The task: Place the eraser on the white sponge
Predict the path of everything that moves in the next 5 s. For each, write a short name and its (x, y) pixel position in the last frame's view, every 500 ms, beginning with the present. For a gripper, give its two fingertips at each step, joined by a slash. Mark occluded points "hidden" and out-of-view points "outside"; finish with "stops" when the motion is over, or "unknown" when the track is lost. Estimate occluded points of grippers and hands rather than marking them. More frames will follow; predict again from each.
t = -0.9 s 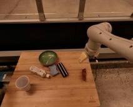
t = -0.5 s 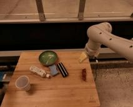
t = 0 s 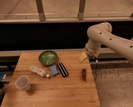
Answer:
robot's right gripper: (80, 62)/(93, 56) (80, 62)/(93, 56) (80, 62)/(93, 56) (80, 62)/(92, 55) (68, 58)/(81, 52) (65, 58)/(77, 52) (63, 64)/(74, 56) (59, 69)/(69, 62) (57, 69)/(67, 62) stops

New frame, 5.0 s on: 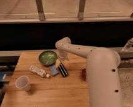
black eraser with white stripes: (63, 70) (63, 70) (63, 70) (65, 69) (65, 66) (63, 67) (60, 68) (59, 70) (58, 72) stops
robot's right gripper: (57, 68)/(66, 61) (58, 69)/(67, 63) (60, 70)/(66, 65) (62, 67)/(64, 66) (62, 63)/(64, 63) (59, 63)/(61, 62) (57, 65)/(58, 64) (55, 69)/(57, 67) (54, 70)/(56, 69) (54, 71)/(55, 70) (52, 72)/(57, 68)

